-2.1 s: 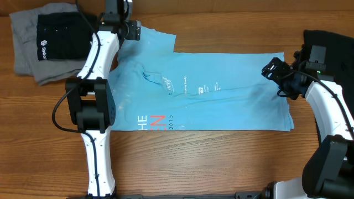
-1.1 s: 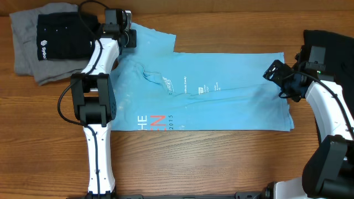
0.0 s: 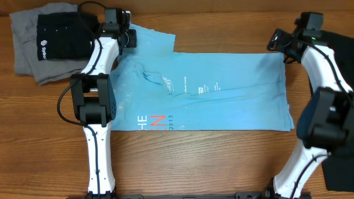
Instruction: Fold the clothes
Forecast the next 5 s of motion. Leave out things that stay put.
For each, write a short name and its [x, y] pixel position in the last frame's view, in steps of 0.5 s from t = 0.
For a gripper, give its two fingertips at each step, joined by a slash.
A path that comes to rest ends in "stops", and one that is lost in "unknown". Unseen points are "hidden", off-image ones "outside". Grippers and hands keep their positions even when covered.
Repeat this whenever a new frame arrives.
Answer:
light blue printed T-shirt: [193, 88] [193, 88] [193, 88] [193, 88] [193, 89] [193, 92] [194, 97] [192, 103] [191, 106] [189, 108] [191, 110]
robot's left gripper: [129, 39]/[129, 39] [129, 39]/[129, 39] [129, 39]/[129, 39] [129, 39]/[129, 39] [129, 42]/[129, 42] [118, 40]/[118, 40] [98, 63]/[98, 63] [95, 77]/[96, 77] [106, 84]/[106, 84] [104, 107]/[104, 107] [102, 113]/[104, 113]
robot's right gripper: [272, 41]/[294, 51] [268, 50]/[288, 57] [265, 50]/[287, 56] [269, 53]/[280, 57] [278, 59]/[278, 59] [280, 64]/[280, 64] [290, 68]/[290, 69] [292, 78]/[292, 78] [296, 88]/[296, 88] [299, 105]/[299, 105] [291, 117]/[293, 119]

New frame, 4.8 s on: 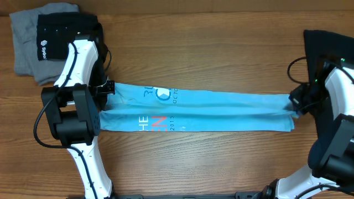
light blue printed T-shirt: [191, 110] [191, 111] [191, 111] [191, 111] [185, 111] [174, 113] [165, 114] [164, 114] stops
robot's left gripper: [103, 111]/[103, 111] [99, 116]/[107, 115] [99, 111]/[108, 110] [133, 100]/[133, 100] [137, 111]/[137, 110] [119, 115]/[120, 115] [112, 117]/[112, 117] [112, 117]/[112, 117] [110, 118]/[110, 118] [101, 121]/[102, 121] [86, 108]/[86, 108]
robot's right gripper: [295, 113]/[295, 113] [286, 110]/[300, 123] [279, 97]/[298, 114] [273, 98]/[274, 99] [266, 107]/[266, 107] [274, 113]/[274, 113] [275, 108]/[275, 108] [245, 99]/[245, 99] [244, 105]/[244, 105] [248, 103]/[248, 103] [260, 83]/[272, 91]

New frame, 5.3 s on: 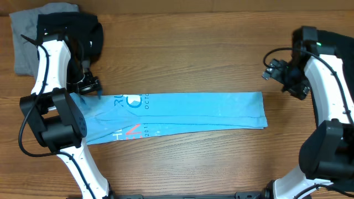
light blue printed T-shirt: [163, 116] [163, 116] [163, 116] [162, 116] [170, 116] [171, 116] [163, 116] [157, 117] stops
robot's right gripper: [267, 81]/[292, 95] [257, 98]/[277, 112] [245, 105]/[257, 114] [248, 113]/[248, 113] [275, 109]/[275, 109] [242, 103]/[242, 103] [207, 105]/[207, 105] [188, 110]/[188, 110] [171, 112]/[183, 113] [175, 101]/[184, 102] [172, 105]/[173, 105]

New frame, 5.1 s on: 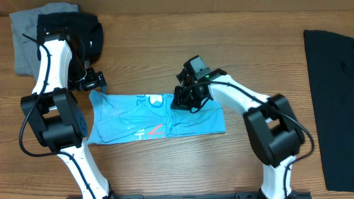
light blue printed T-shirt: [155, 117] [155, 117] [155, 117] [155, 117] [155, 117] [155, 117] [151, 117] [144, 118] [133, 115] [150, 112] [164, 114]
robot's left gripper: [78, 103]/[104, 93] [78, 104]/[104, 93] [78, 104]/[104, 93] [78, 104]/[104, 93] [82, 101]/[107, 92] [93, 114]/[112, 104] [98, 117]/[117, 107] [125, 113]/[126, 113] [92, 110]/[93, 109] [131, 95]/[132, 94] [166, 98]/[167, 98]
robot's right gripper: [171, 108]/[171, 108] [176, 108]/[176, 108] [174, 122]/[176, 122] [184, 137]/[184, 137] [191, 102]/[218, 105] [205, 97]/[232, 102] [204, 95]/[231, 100] [204, 95]/[231, 100] [197, 91]/[222, 96] [188, 100]/[211, 104] [185, 101]/[207, 106]

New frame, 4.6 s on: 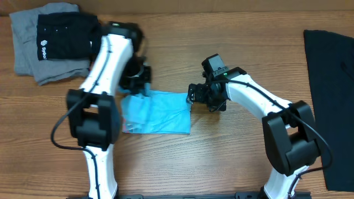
light blue printed T-shirt: [155, 112] [166, 114] [167, 112] [167, 111] [168, 110] [168, 110] [168, 110] [168, 110] [169, 109] [176, 109] [176, 109]
robot's left gripper: [142, 95]/[142, 95] [168, 98]/[169, 98] [173, 99]/[178, 99] [167, 91]/[174, 91] [122, 96]/[142, 92] [126, 106]/[145, 102] [119, 106]/[139, 101] [118, 106]/[139, 101] [118, 107]/[138, 102] [119, 105]/[140, 100] [149, 99]/[168, 96]
robot's right gripper: [187, 101]/[209, 106] [185, 101]/[207, 106] [197, 96]/[219, 103] [225, 74]/[246, 86] [188, 76]/[210, 80] [174, 79]/[194, 81] [162, 95]/[180, 92] [172, 91]/[187, 87] [193, 91]/[193, 91] [204, 103]/[228, 101] [221, 77]/[248, 85]

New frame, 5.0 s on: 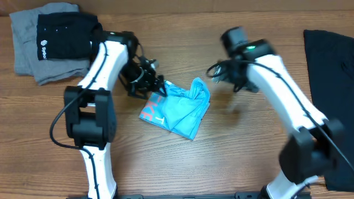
robot's left gripper: [149, 99]/[168, 96] [168, 105]/[181, 105] [182, 119]/[188, 119] [196, 131]/[206, 133] [184, 93]/[195, 97] [135, 82]/[154, 80] [132, 87]/[152, 85] stops
robot's right gripper: [221, 77]/[248, 85] [238, 67]/[265, 79] [239, 56]/[265, 68] [264, 51]/[288, 67] [258, 48]/[281, 63] [206, 60]/[228, 67] [194, 80]/[209, 83] [210, 92]/[211, 92] [229, 105]/[241, 106] [223, 90]/[237, 93] [196, 113]/[209, 115]

